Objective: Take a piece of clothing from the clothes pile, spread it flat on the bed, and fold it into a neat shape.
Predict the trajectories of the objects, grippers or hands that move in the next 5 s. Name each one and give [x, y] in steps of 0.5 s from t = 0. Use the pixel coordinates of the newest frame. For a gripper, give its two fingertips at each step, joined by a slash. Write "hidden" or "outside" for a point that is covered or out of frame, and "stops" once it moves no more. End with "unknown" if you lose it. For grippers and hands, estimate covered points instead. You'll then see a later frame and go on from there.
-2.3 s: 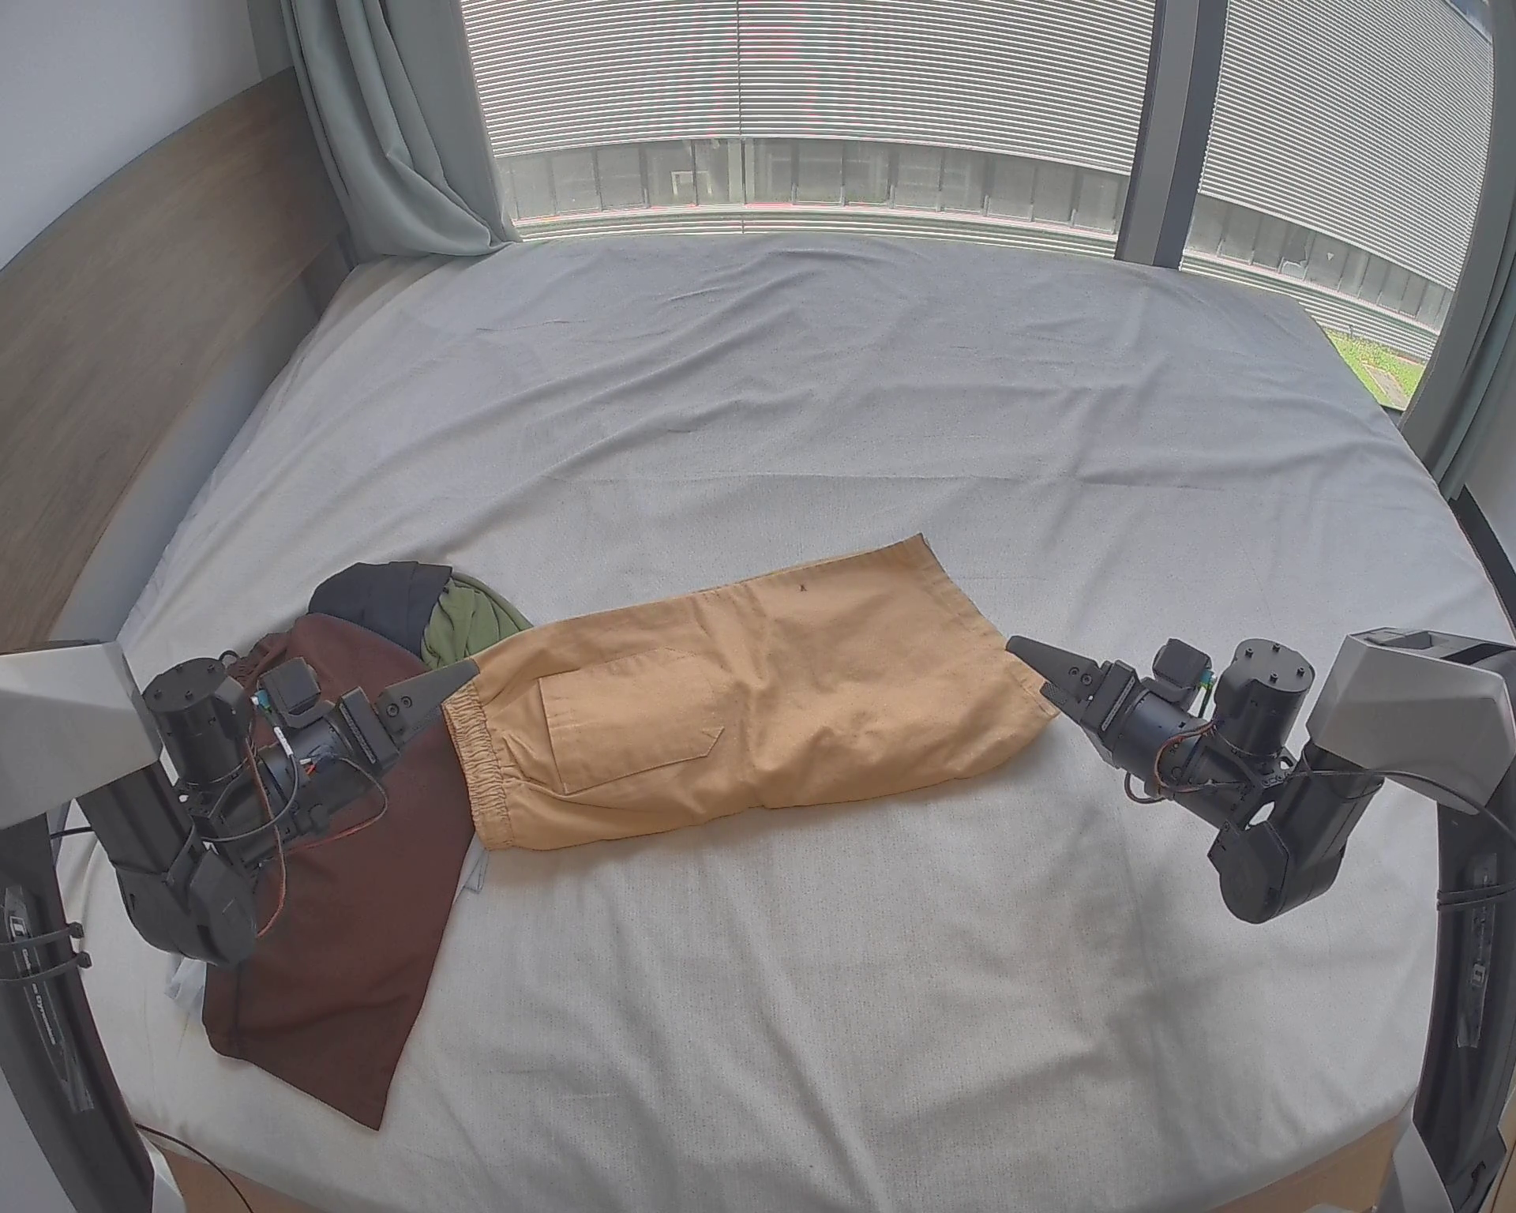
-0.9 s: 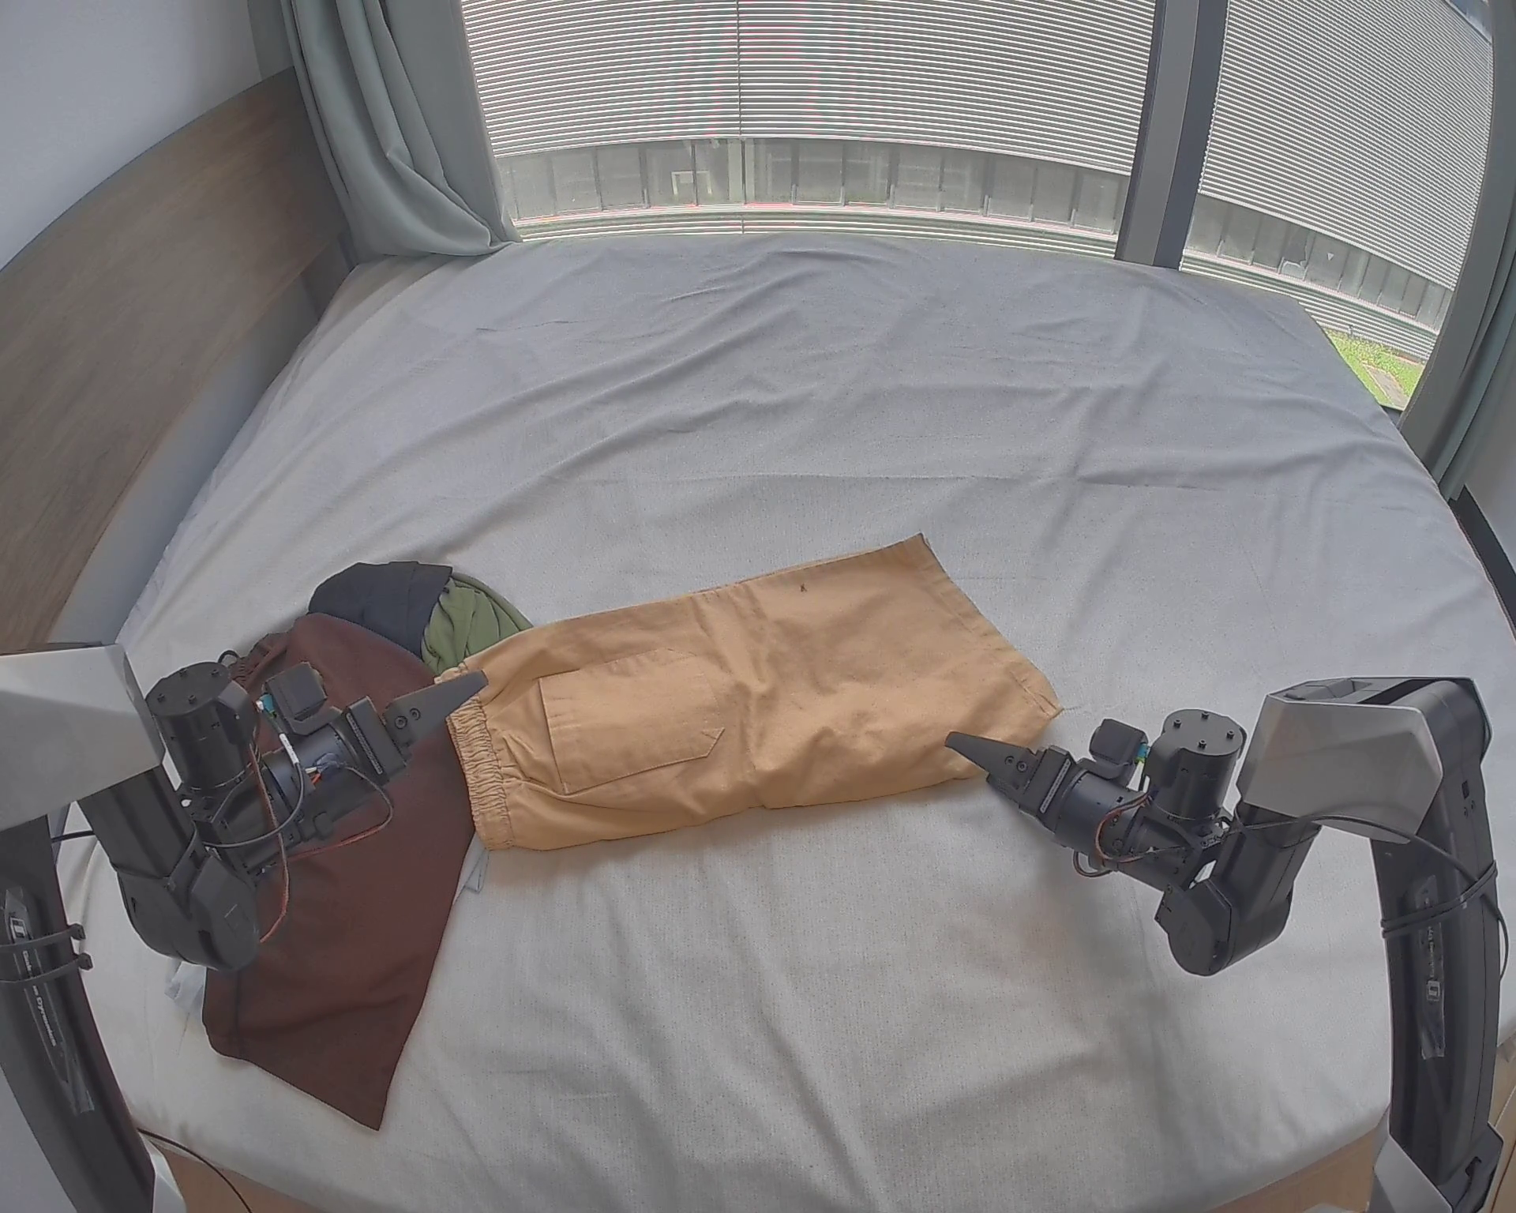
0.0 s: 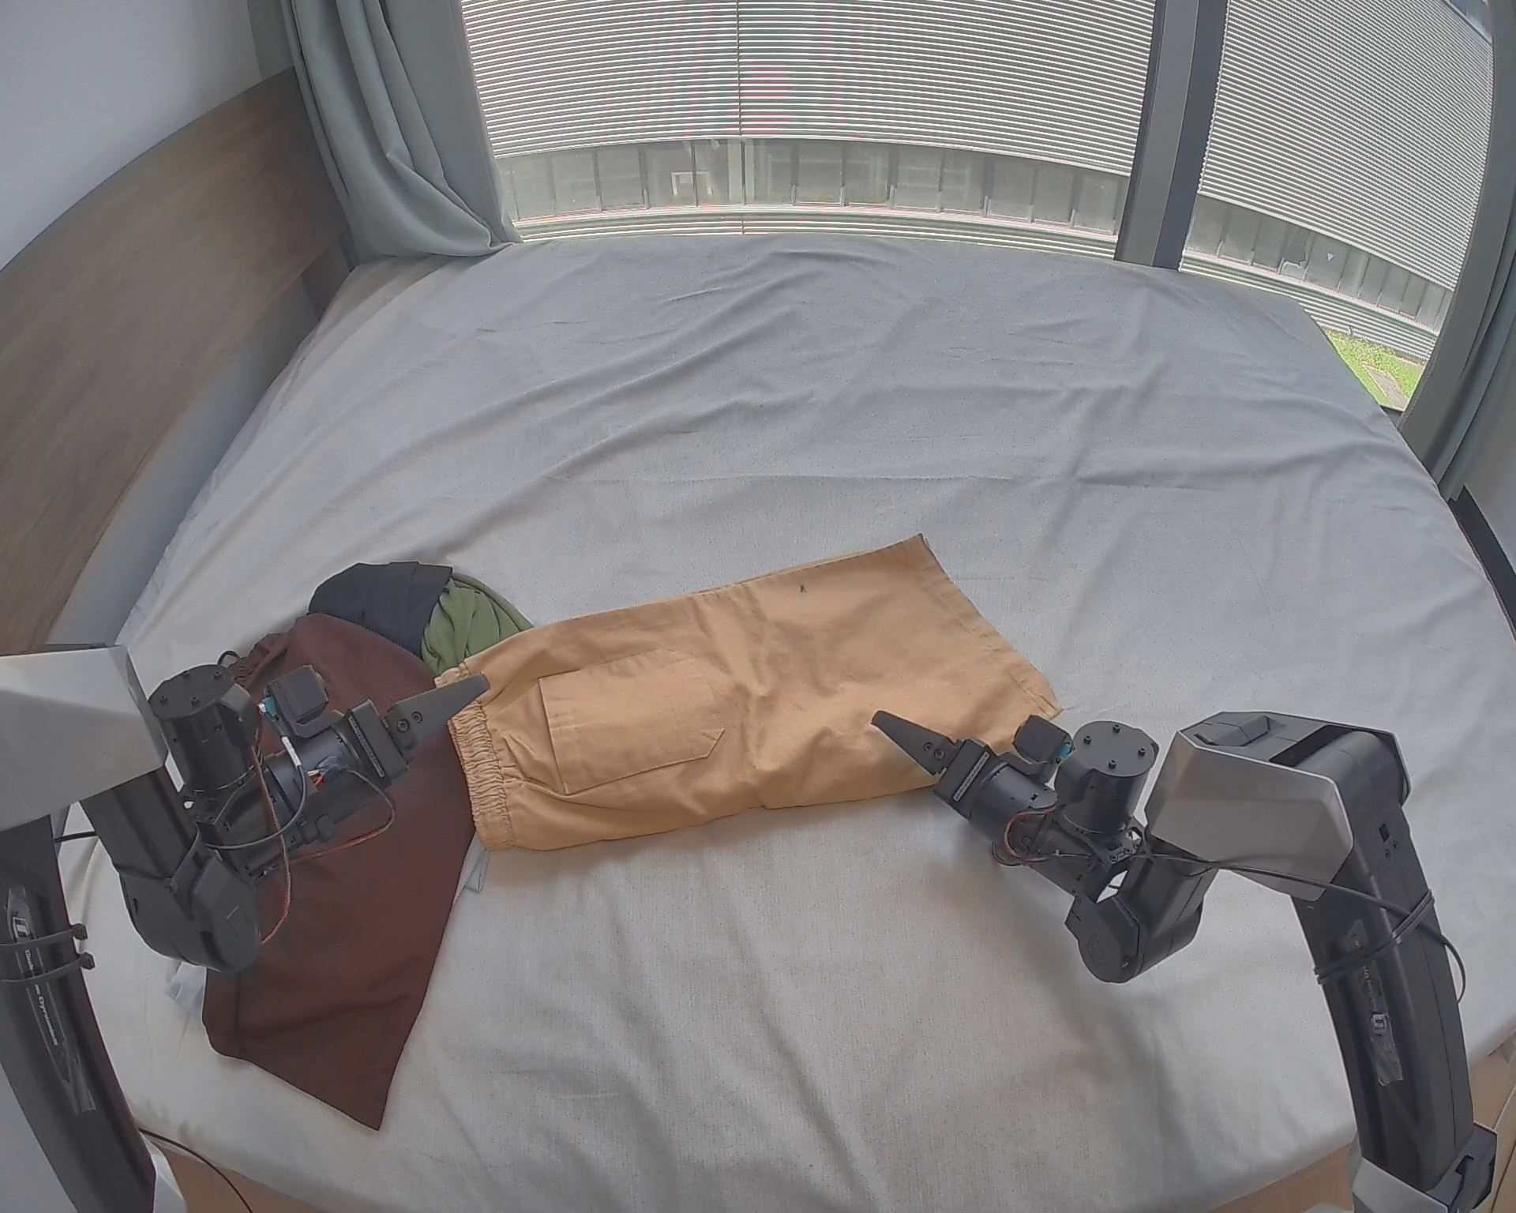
tan shorts: [749, 701] [749, 701] [751, 701] [756, 708] [772, 734] [794, 768] [812, 798] [816, 810] stops
robot's left gripper: [441, 719]/[483, 687] [442, 720]/[484, 687] [442, 720]/[484, 687] [446, 719]/[487, 686] [453, 733]/[502, 713] [460, 733]/[507, 715] [469, 742]/[518, 732] [468, 728]/[517, 719] [464, 716]/[514, 711] [463, 719]/[517, 722] [468, 724]/[522, 728]
robot's right gripper: [879, 718]/[922, 755] [877, 724]/[917, 758] [899, 746]/[901, 748] [905, 761]/[908, 763] [923, 795]/[925, 798] [942, 845]/[945, 847] [970, 897]/[974, 899] [970, 901]/[976, 904] [932, 964]/[1003, 975] [924, 950]/[988, 948] [952, 900]/[1005, 905]

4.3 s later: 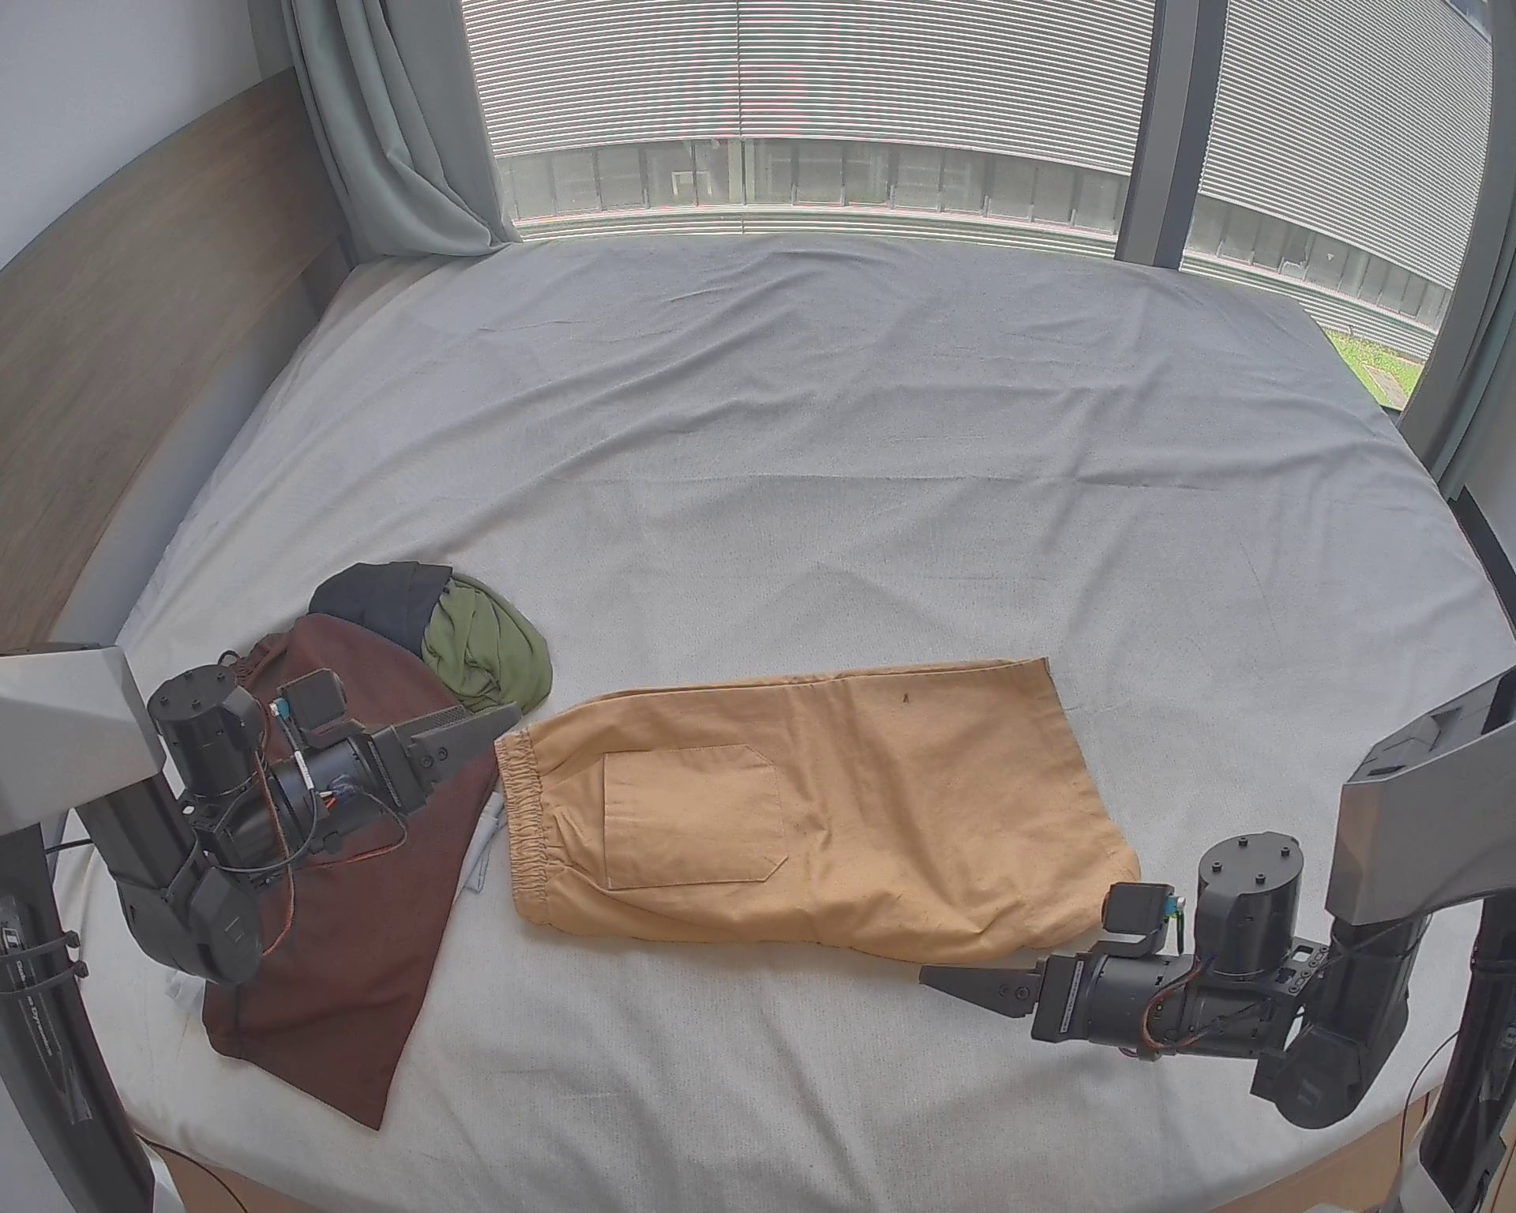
robot's left gripper: [462, 715]/[515, 715] [466, 723]/[520, 727] [469, 726]/[523, 737] [480, 749]/[529, 763] [489, 782]/[537, 794] [503, 820]/[551, 829] [517, 856]/[567, 868] [547, 868]/[597, 870] [541, 857]/[601, 852] [560, 830]/[567, 829] [555, 817]/[561, 817]
robot's right gripper: [924, 969]/[992, 971] [937, 921]/[993, 922] [961, 887]/[1012, 891] [963, 882]/[1014, 887] [963, 886]/[1014, 890] [958, 894]/[1011, 899] [951, 907]/[1005, 912] [949, 911]/[1004, 915] stops

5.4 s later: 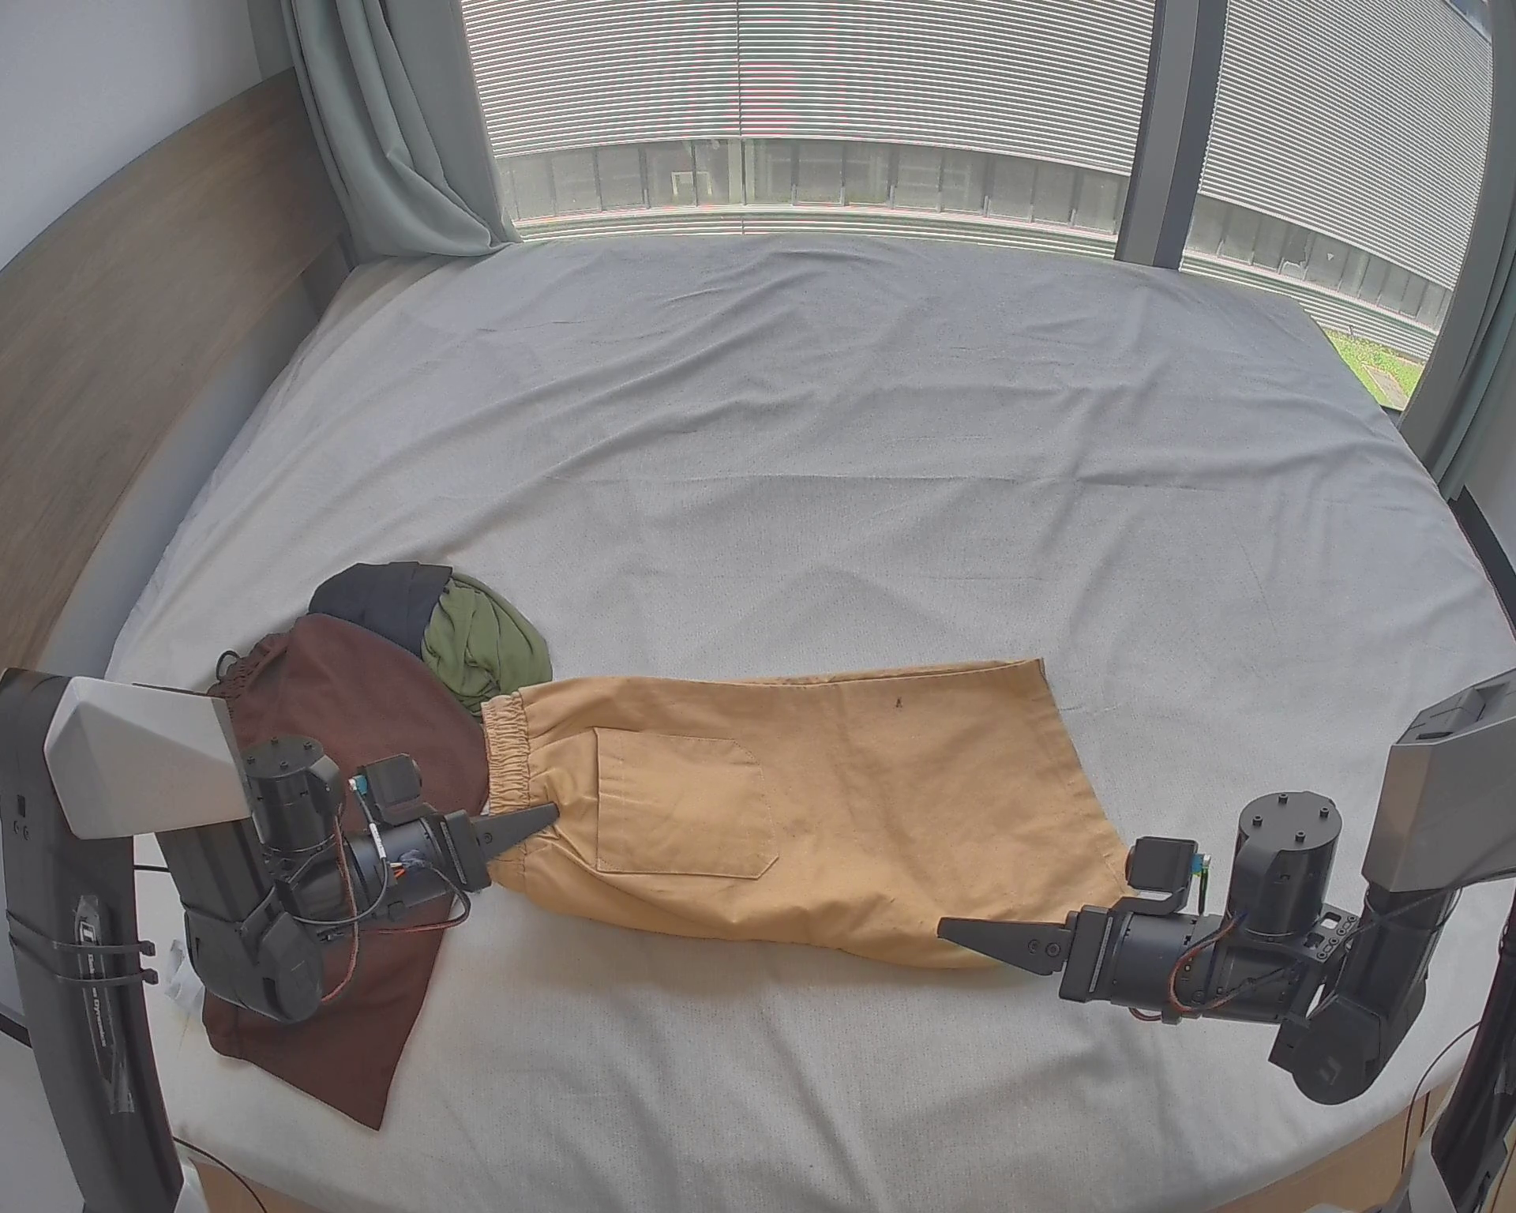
tan shorts: [812, 808] [778, 822] [744, 836] [711, 850] [712, 858] [743, 857] [778, 852] [809, 849] [824, 854] [836, 863] [846, 865]
robot's left gripper: [547, 812]/[553, 812] [511, 818]/[516, 817] [469, 820]/[473, 820] [424, 829]/[427, 829] [450, 830]/[454, 832] [532, 813]/[537, 814] [623, 771]/[629, 772] [732, 765]/[739, 765] [792, 788]/[798, 787] [845, 827]/[853, 826] [827, 838]/[884, 837]
robot's right gripper: [943, 922]/[999, 926] [943, 920]/[999, 923] [942, 922]/[998, 925] [939, 924]/[995, 927] [936, 927]/[993, 929] [936, 926]/[992, 928] [937, 925]/[993, 927] [941, 918]/[997, 921] [943, 910]/[998, 914] [951, 892]/[1005, 898] [952, 891]/[1006, 896]

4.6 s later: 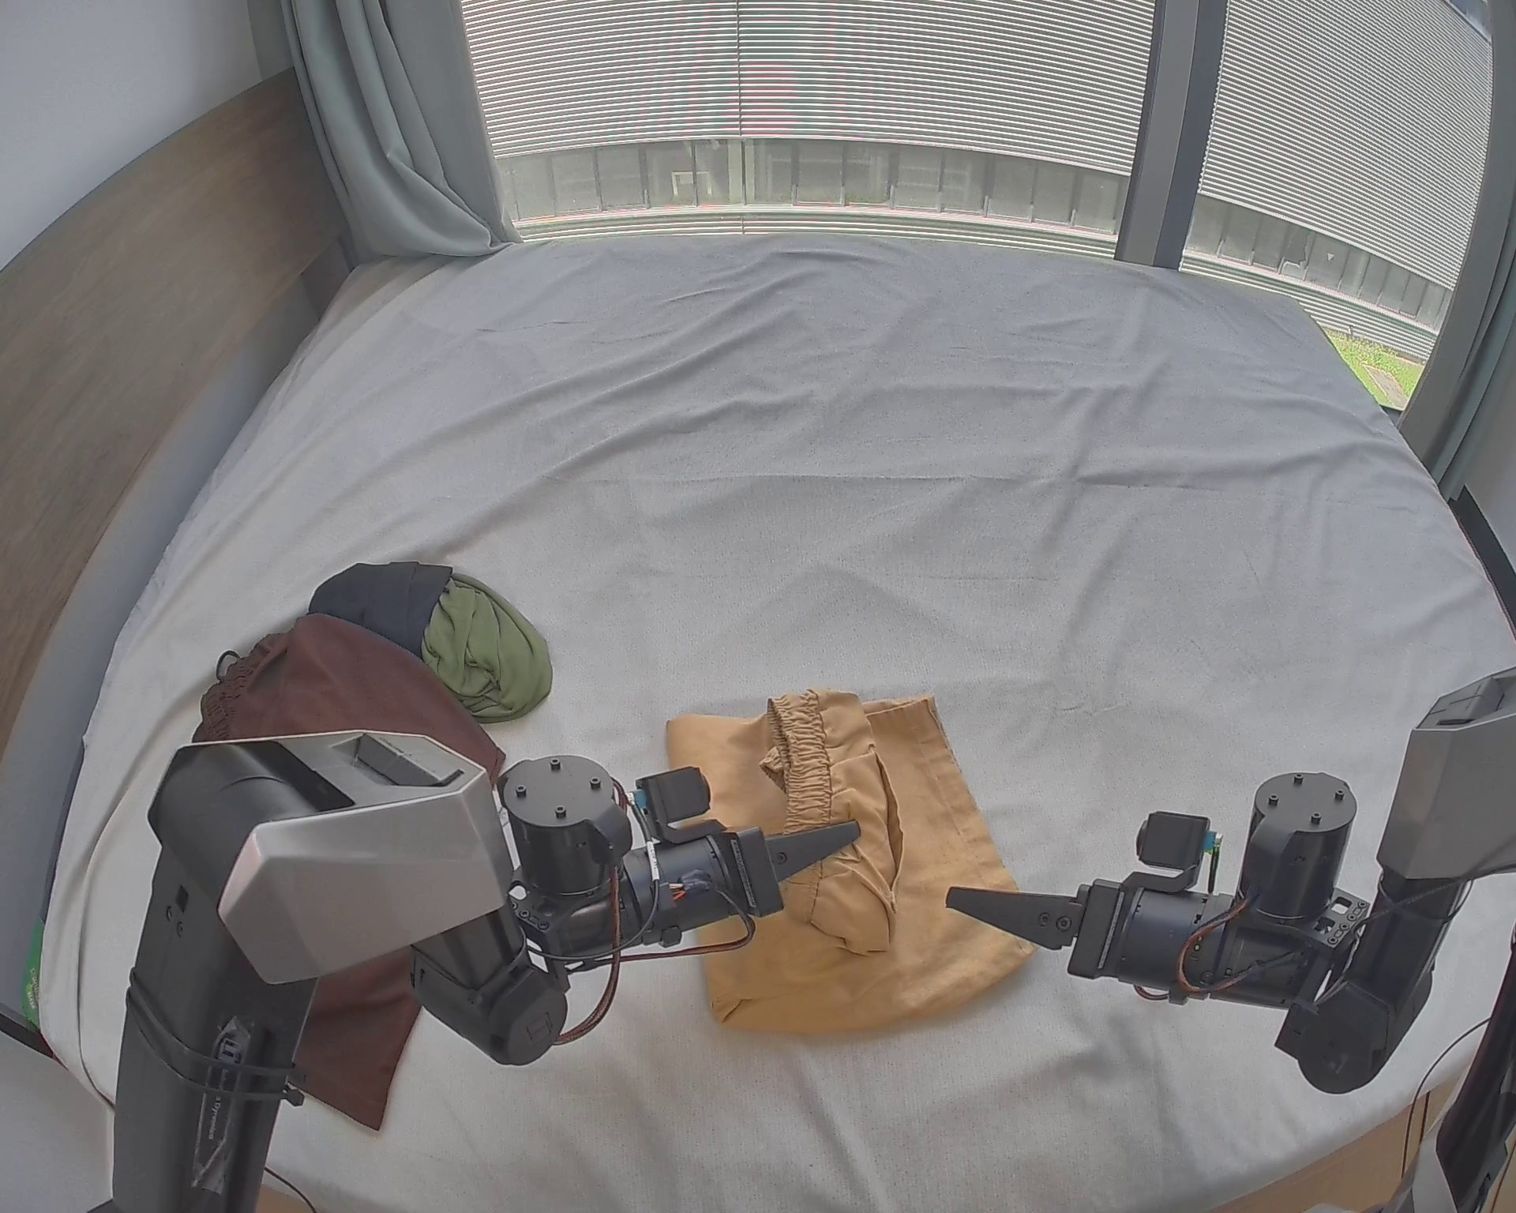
robot's left gripper: [848, 831]/[855, 831] [822, 836]/[886, 836] [760, 805]/[829, 810] [610, 773]/[666, 778] [527, 788]/[579, 810] [512, 781]/[565, 808] [509, 794]/[567, 839] [508, 805]/[563, 852] [508, 809]/[565, 864] stops
robot's right gripper: [952, 891]/[1006, 897] [952, 891]/[1006, 896] [939, 878]/[994, 885] [919, 893]/[976, 909] [916, 917]/[977, 933] [926, 890]/[986, 905] [937, 866]/[994, 879] [954, 855]/[1010, 870] [979, 869]/[1038, 883] [985, 909]/[1047, 919] [958, 921]/[1021, 933]

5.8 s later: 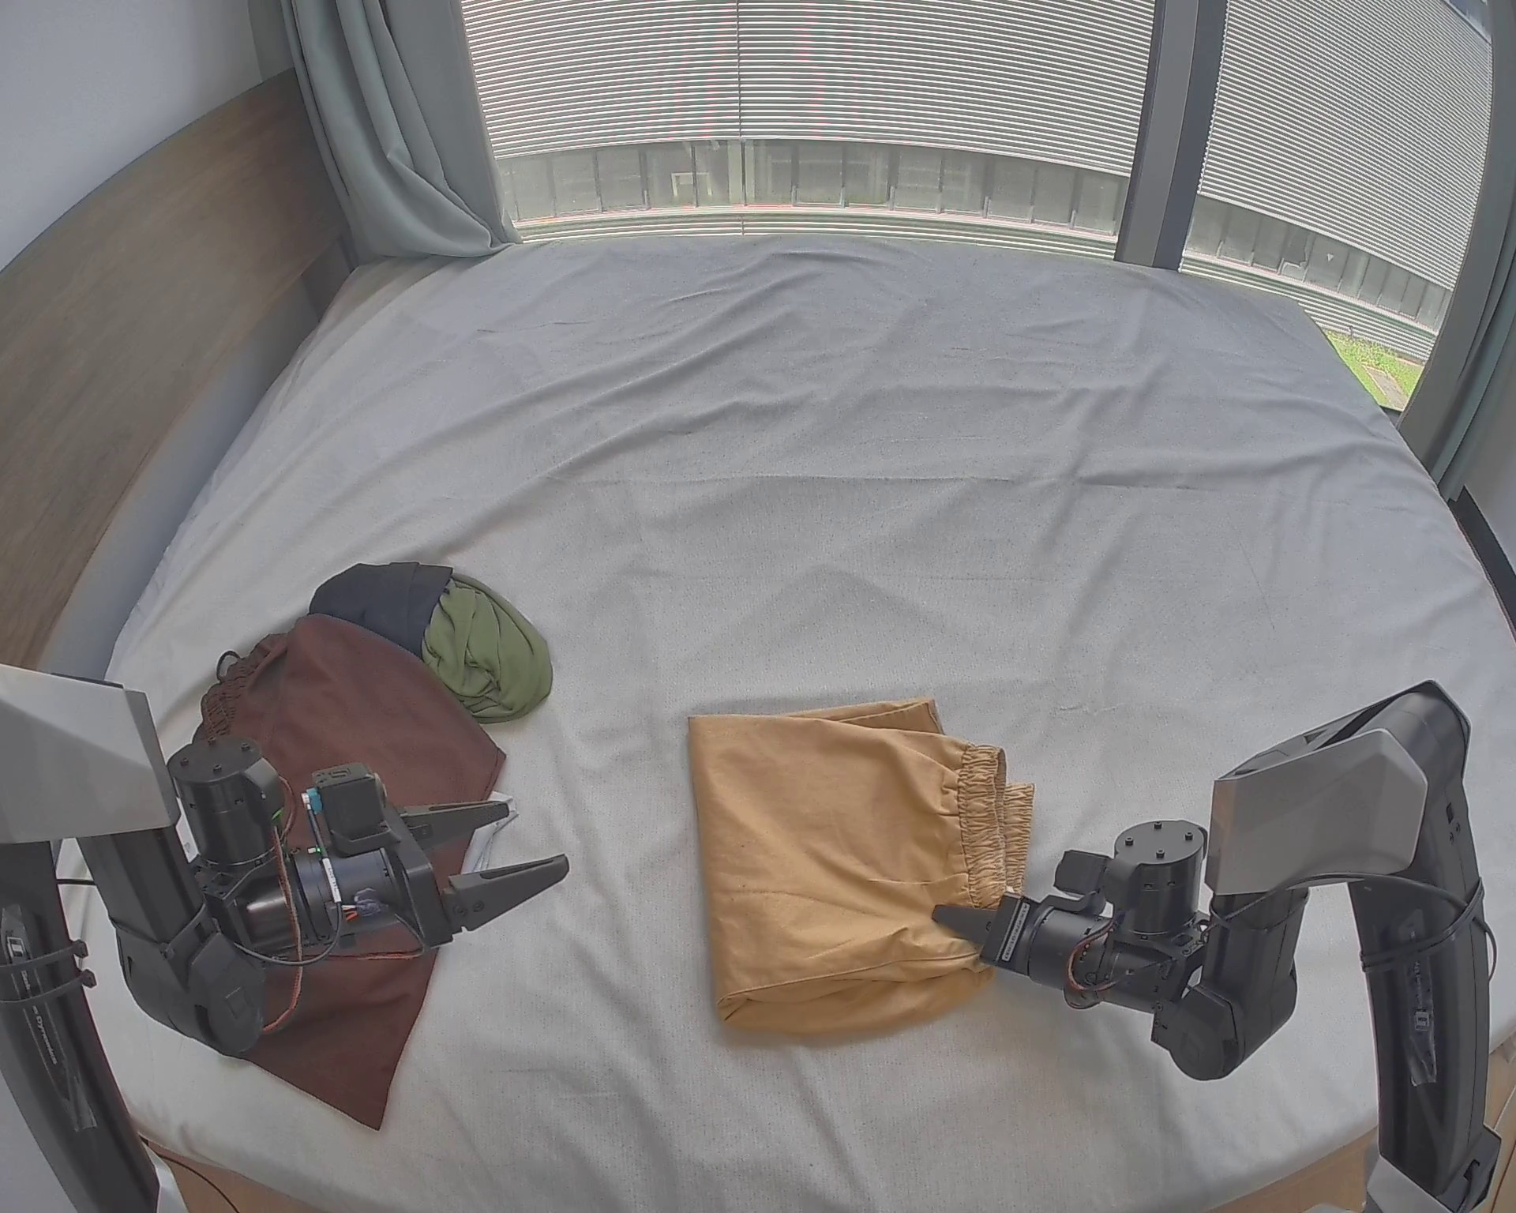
tan shorts: [850, 865] [847, 863] [844, 845] [859, 809] [868, 759] [853, 689] [832, 614] [821, 566] [807, 551] [793, 537] [790, 545]
robot's right gripper: [938, 908]/[949, 912] [930, 894]/[944, 898] [918, 835]/[931, 841] [920, 767]/[931, 772] [922, 700]/[930, 707] [909, 583]/[915, 592] [878, 528]/[885, 538] [865, 481]/[873, 492] [842, 518]/[850, 528] [834, 459]/[842, 471] [813, 519]/[822, 531]

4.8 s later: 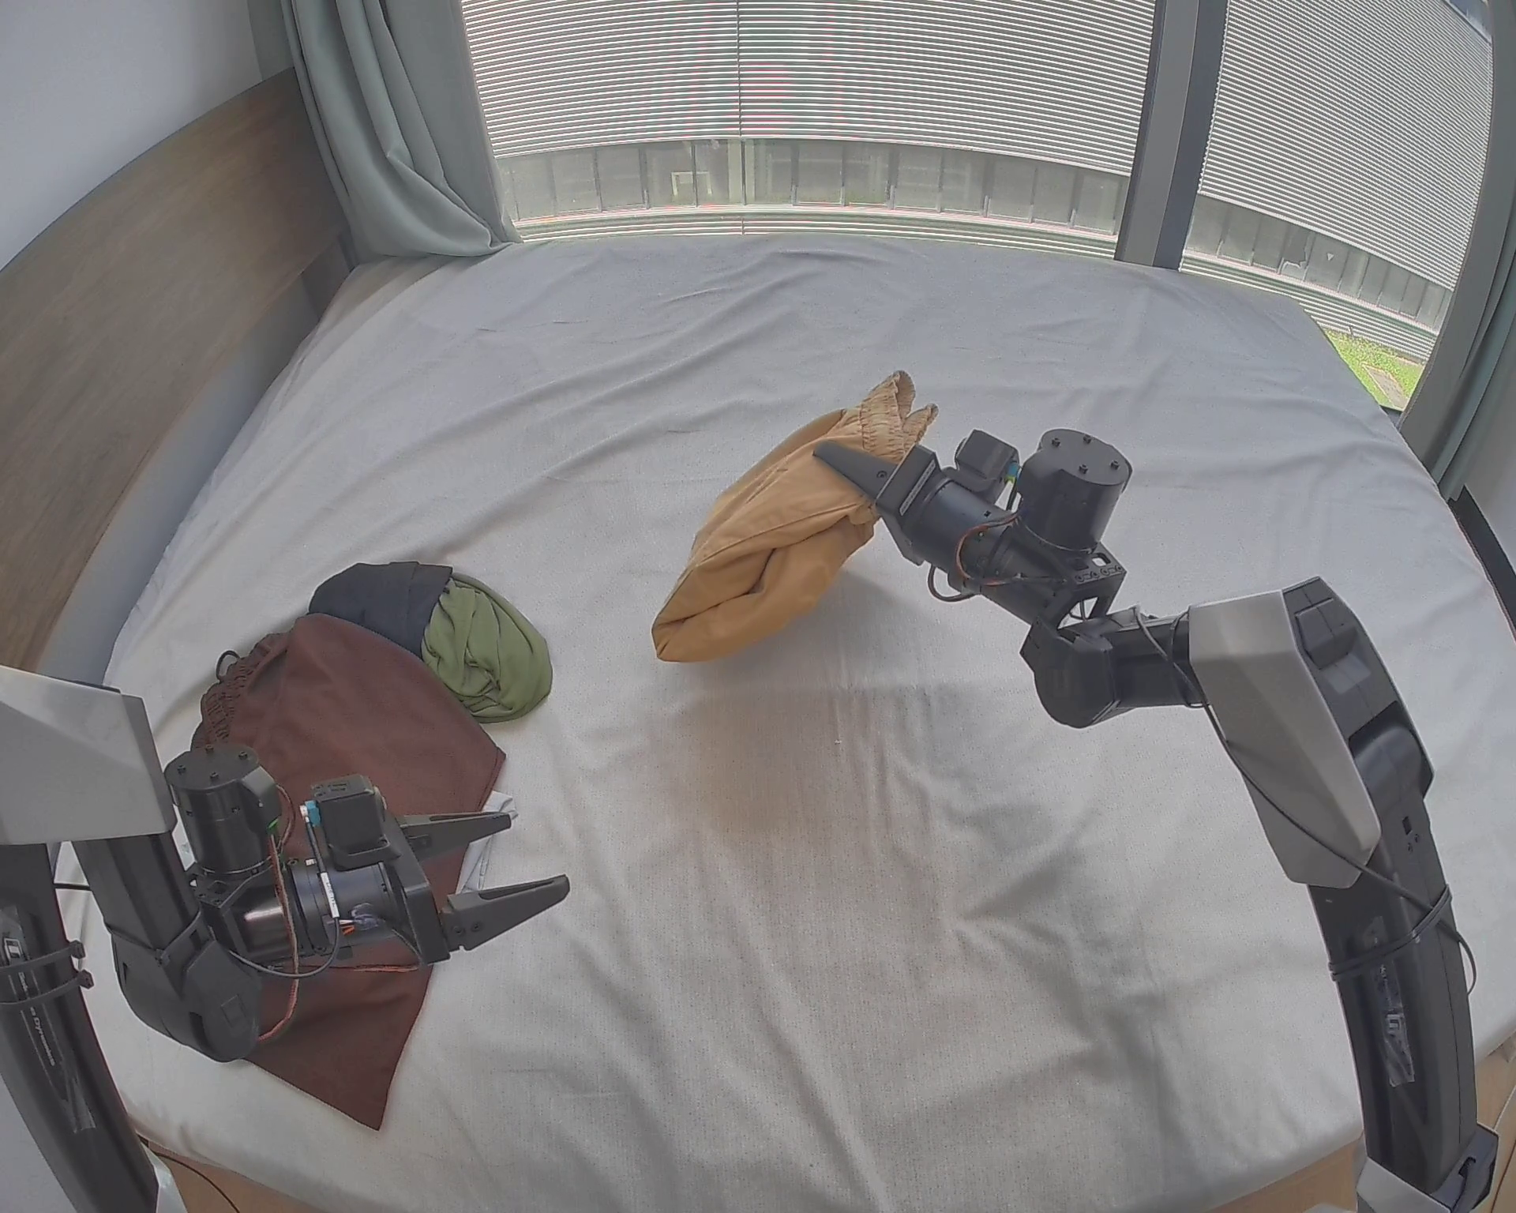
tan shorts: [784, 528] [800, 571] [816, 613] [823, 636] stops
robot's left gripper: [509, 823]/[565, 887] [509, 823]/[564, 886] [512, 825]/[567, 890] [514, 827]/[568, 892] [509, 819]/[564, 884] [505, 810]/[560, 875] [503, 804]/[558, 870] [503, 805]/[558, 871] [508, 804]/[563, 874] [527, 803]/[581, 894] [560, 841]/[617, 982]
robot's right gripper: [821, 449]/[828, 461] [838, 556]/[847, 567] [886, 612]/[896, 624] [878, 611]/[918, 656] [887, 688]/[942, 736] [854, 629]/[914, 683] [848, 546]/[901, 602] [855, 614]/[905, 664] [857, 582]/[909, 637] [859, 628]/[935, 652] [929, 781]/[1022, 705]

